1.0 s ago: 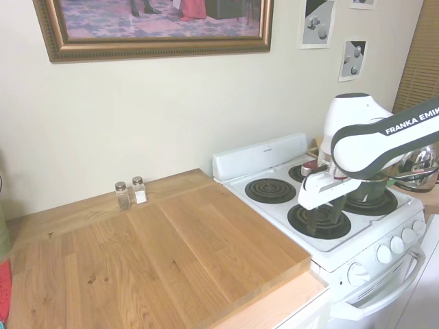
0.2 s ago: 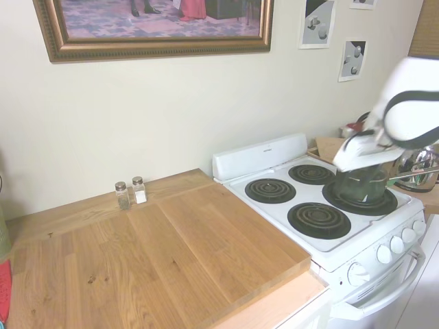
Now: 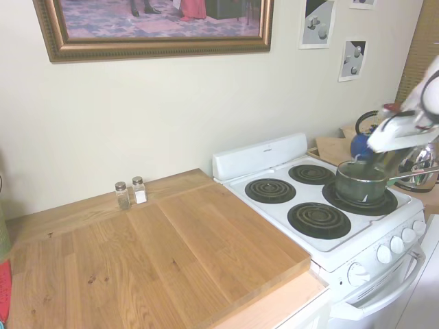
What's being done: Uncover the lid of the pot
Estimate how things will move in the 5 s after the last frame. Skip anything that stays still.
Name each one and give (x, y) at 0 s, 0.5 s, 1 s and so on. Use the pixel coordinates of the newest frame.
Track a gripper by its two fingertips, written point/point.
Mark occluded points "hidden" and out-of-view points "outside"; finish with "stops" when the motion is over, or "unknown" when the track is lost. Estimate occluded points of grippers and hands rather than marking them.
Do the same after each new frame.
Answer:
glass pot lid: (362, 170) (362, 170) (362, 170) (362, 170) (362, 170) (354, 170) (328, 169) (303, 169) (269, 183) (240, 204) (230, 212)
robot gripper: (364, 175)/(382, 176) (384, 163)/(394, 161) (359, 162)/(363, 156) (360, 163)/(362, 158) (358, 162)/(360, 159) (349, 162)/(352, 159) (325, 161)/(328, 158) (300, 160)/(304, 156) (266, 173)/(271, 170) (239, 196)/(243, 193) (232, 205)/(237, 201)

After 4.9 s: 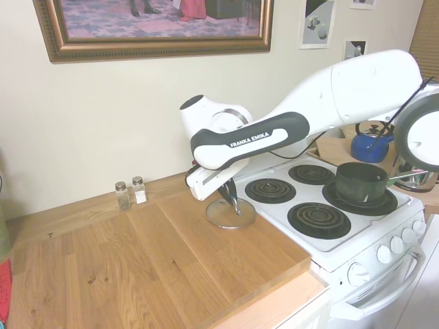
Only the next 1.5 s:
robot gripper: (233, 205)/(237, 202) (231, 205)/(236, 200) (228, 206)/(236, 199) (223, 210)/(235, 197)

